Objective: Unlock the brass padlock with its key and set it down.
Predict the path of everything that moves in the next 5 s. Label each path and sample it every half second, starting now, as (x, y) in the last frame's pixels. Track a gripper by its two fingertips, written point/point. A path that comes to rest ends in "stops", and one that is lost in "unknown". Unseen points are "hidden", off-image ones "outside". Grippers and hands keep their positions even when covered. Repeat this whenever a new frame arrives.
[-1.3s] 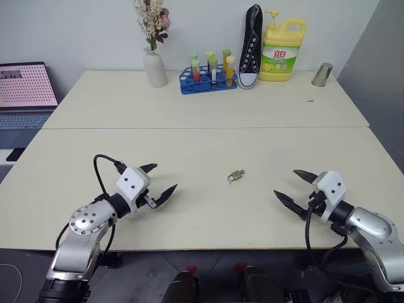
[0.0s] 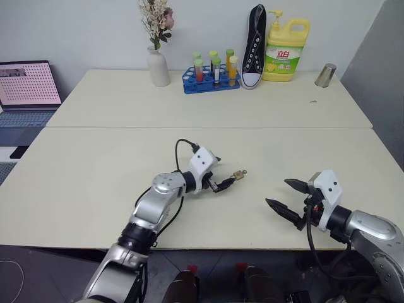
brass padlock: (237, 176) (237, 176) (231, 175) (223, 179) (219, 182) (215, 185) (214, 188) stops
small silver key: (244, 172) (244, 172) (239, 172) (234, 176) (230, 180) (226, 185) (225, 188) stops
left gripper: (221, 159)/(235, 179) (234, 163)/(246, 179) (235, 168)/(240, 177) (231, 171)/(234, 182) (228, 174)/(229, 186) (225, 179)/(224, 190) (224, 182)/(223, 193) stops
right gripper: (284, 180)/(265, 199) (282, 188)/(262, 208) (280, 184)/(260, 205) (265, 175)/(250, 201) (249, 178)/(239, 199) (233, 183)/(228, 196) (224, 188)/(223, 191) (225, 188)/(224, 190) (225, 187)/(224, 189) (227, 187)/(224, 192) (228, 180)/(222, 197)

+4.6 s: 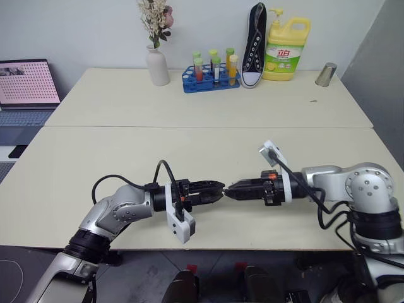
brass padlock: (215, 191) (214, 190) (213, 190) (213, 189) (213, 187) (217, 184) stops
left gripper: (225, 185)/(223, 195) (224, 183)/(222, 194) (224, 183)/(222, 193) (224, 182)/(222, 193) (220, 180)/(222, 204) (204, 170)/(208, 185) (206, 171)/(208, 175) (215, 180)/(216, 183) (219, 185)/(219, 188) (219, 178)/(219, 181) (208, 183)/(209, 189)
right gripper: (227, 187)/(223, 193) (228, 178)/(221, 197) (221, 178)/(214, 195) (215, 184)/(212, 190) (214, 185)/(213, 189) (221, 182)/(219, 186) (224, 181)/(223, 185) (223, 181)/(222, 185) stops

